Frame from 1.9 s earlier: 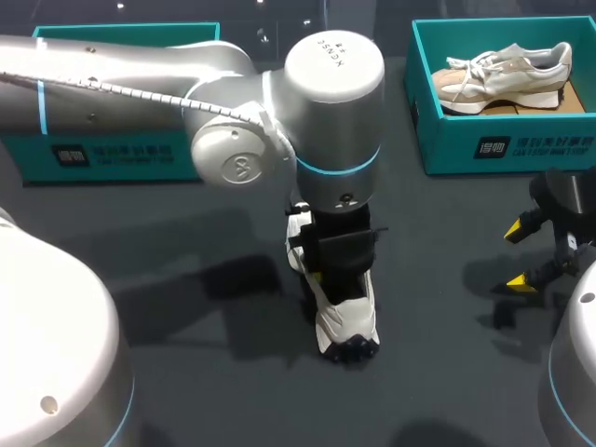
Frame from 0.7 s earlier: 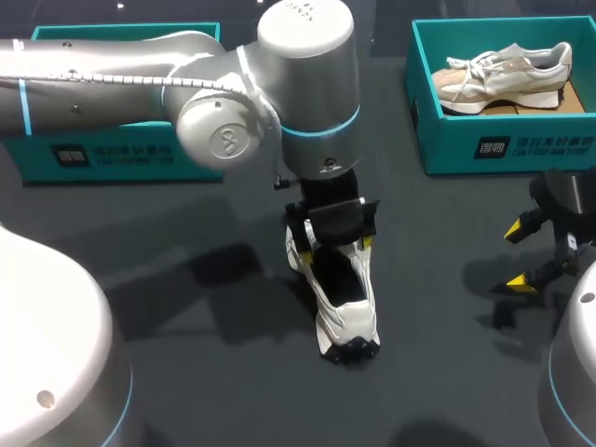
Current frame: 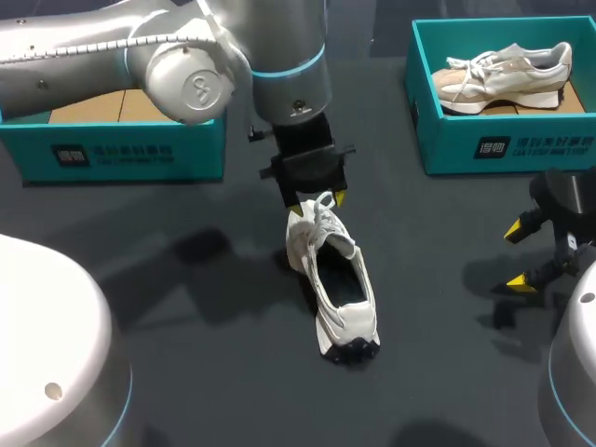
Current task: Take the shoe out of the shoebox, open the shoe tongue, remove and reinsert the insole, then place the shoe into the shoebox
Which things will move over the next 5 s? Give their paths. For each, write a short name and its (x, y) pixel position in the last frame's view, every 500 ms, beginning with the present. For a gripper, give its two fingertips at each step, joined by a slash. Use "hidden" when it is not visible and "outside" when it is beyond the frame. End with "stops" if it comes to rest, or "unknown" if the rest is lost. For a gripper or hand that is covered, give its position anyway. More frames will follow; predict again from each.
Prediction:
robot's left gripper: (333, 203)/(301, 214) (326, 189)/(305, 196) (337, 223)/(320, 228) (339, 255)/(322, 260) (345, 251)/(333, 255) (354, 287)/(342, 292) (351, 261)/(332, 271) (353, 237)/(307, 268) (347, 256)/(316, 298) (340, 257)/(335, 307) (347, 280)/(358, 331)

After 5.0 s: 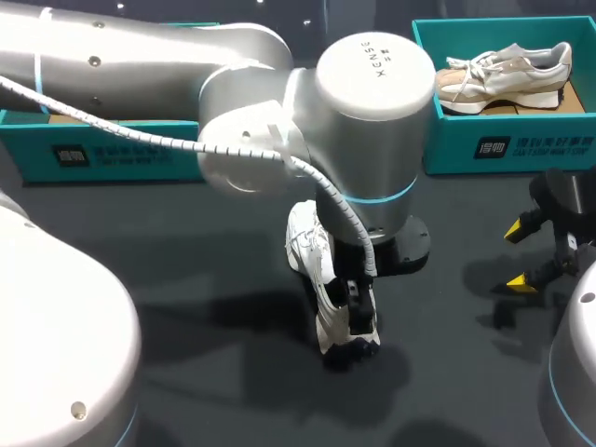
white and black sneaker: (332, 278) (332, 278) (332, 278) (332, 278) (332, 278) (332, 278) (330, 264) (327, 233) (317, 192) (276, 114) (221, 75)
robot's left gripper: (347, 280)/(358, 331) (355, 303)/(367, 340) (351, 317)/(363, 350) (354, 324)/(365, 357) (352, 329)/(361, 357) (354, 338)/(359, 353) (356, 337)/(360, 349) (345, 308)/(346, 320) (325, 255)/(324, 266) (275, 165)/(274, 174) (203, 106)/(200, 114)

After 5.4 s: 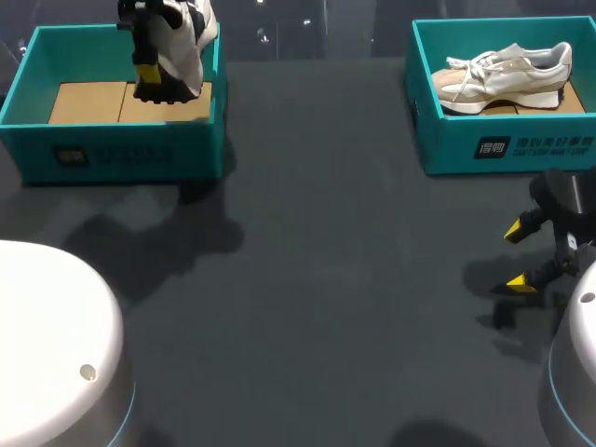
white and black sneaker: (178, 45) (151, 35) (78, 17) (59, 14) (46, 16) (51, 18) (72, 23) (80, 26) (87, 46) (97, 69) (110, 88)
robot's left gripper: (158, 76)/(154, 83) (132, 61)/(129, 69) (48, 44)/(45, 50) (43, 38)/(39, 43) (21, 44)/(17, 49) (5, 41)/outside (7, 43)/outside outside (2, 49)/outside (18, 76)/(6, 74) (30, 89)/(18, 88)

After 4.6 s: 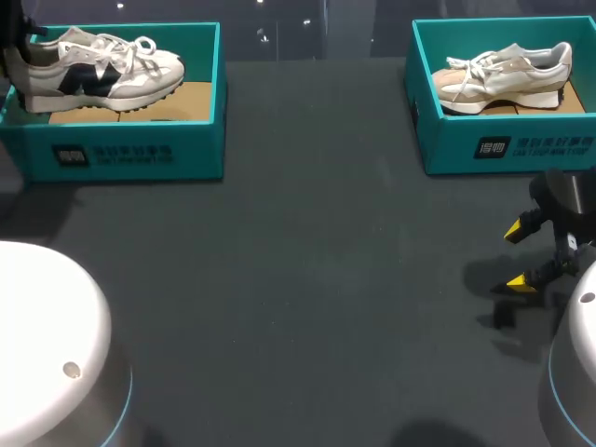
white and black sneaker: (99, 74) (113, 92) (124, 114) (128, 128) stops
robot's left gripper: (17, 76)/(6, 75) (36, 94)/(25, 93) (47, 115)/(37, 113) (52, 130)/(42, 128) (57, 134)/(47, 132) (63, 134)/(47, 133) (74, 118)/(36, 116) (66, 93)/(19, 92) (39, 57)/outside (29, 50)/outside (29, 50)/outside
robot's right gripper: (511, 289)/(508, 246) (511, 289)/(508, 246) (511, 289)/(508, 246) (511, 289)/(508, 246) (511, 289)/(508, 246) (511, 289)/(508, 246) (511, 289)/(508, 246) (511, 289)/(508, 246) (511, 289)/(508, 246) (511, 289)/(508, 246) (516, 230)/(529, 195)

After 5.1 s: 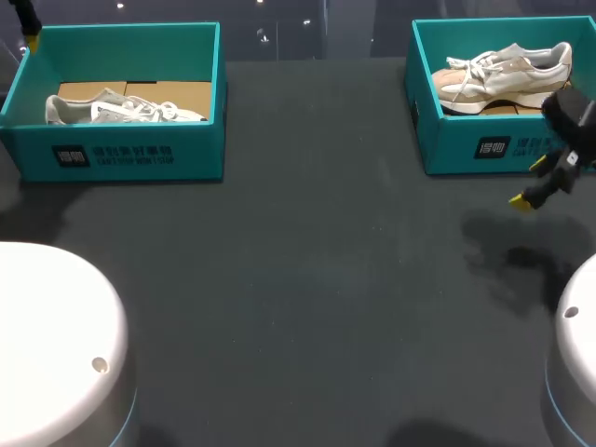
robot's right gripper: (514, 208)/(531, 178) (515, 147)/(551, 130) (524, 125)/(567, 111) (534, 79)/(582, 76) (533, 72)/(583, 68) (541, 53)/(588, 48) (541, 49)/(587, 44) (543, 49)/(589, 44) (545, 54)/(590, 49) (547, 62)/(590, 56) (545, 70)/(584, 64)

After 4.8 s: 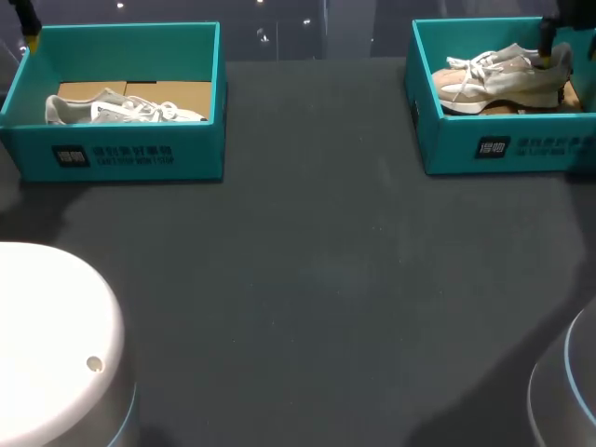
white and beige sneaker: (504, 80) (504, 80) (504, 80) (504, 80) (504, 80) (504, 80) (502, 77) (501, 69) (507, 59) (512, 46) (515, 30)
robot's right gripper: (547, 66)/(586, 60) (544, 74)/(581, 69) (544, 79)/(579, 75) (543, 81)/(577, 77) (542, 80)/(575, 77) (545, 77)/(574, 75) (547, 82)/(572, 80) (558, 78)/(565, 78) (569, 65)/(577, 65) (577, 53)/(585, 52) (585, 31)/(593, 30)

